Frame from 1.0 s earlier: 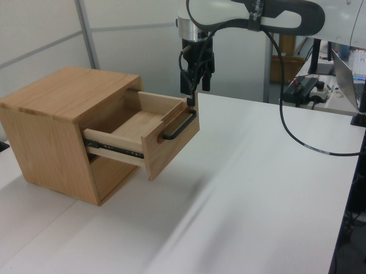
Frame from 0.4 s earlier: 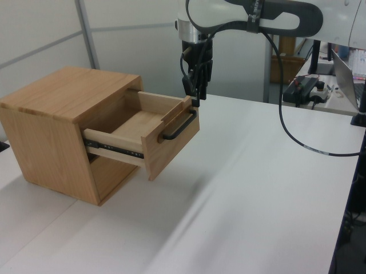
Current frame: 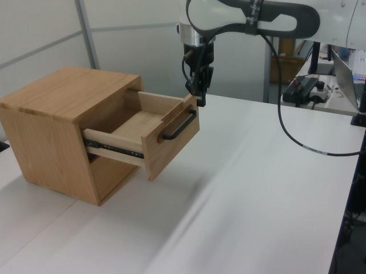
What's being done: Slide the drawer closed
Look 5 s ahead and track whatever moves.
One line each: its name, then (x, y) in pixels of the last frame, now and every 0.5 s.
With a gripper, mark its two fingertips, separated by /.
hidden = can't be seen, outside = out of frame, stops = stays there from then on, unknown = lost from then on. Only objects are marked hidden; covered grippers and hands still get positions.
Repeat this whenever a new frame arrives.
wooden drawer with black handle: (145, 129) (145, 129) (141, 128) (122, 123) (100, 117) (90, 115) stops
gripper: (198, 106)/(197, 108) (197, 125)/(197, 126) (184, 127)/(184, 127) (161, 127)/(161, 127) (128, 125)/(127, 125) (119, 124)/(119, 125) (136, 120)/(136, 120) (167, 116)/(167, 116) (182, 113)/(180, 116) (195, 110)/(186, 120) (197, 106)/(184, 119)

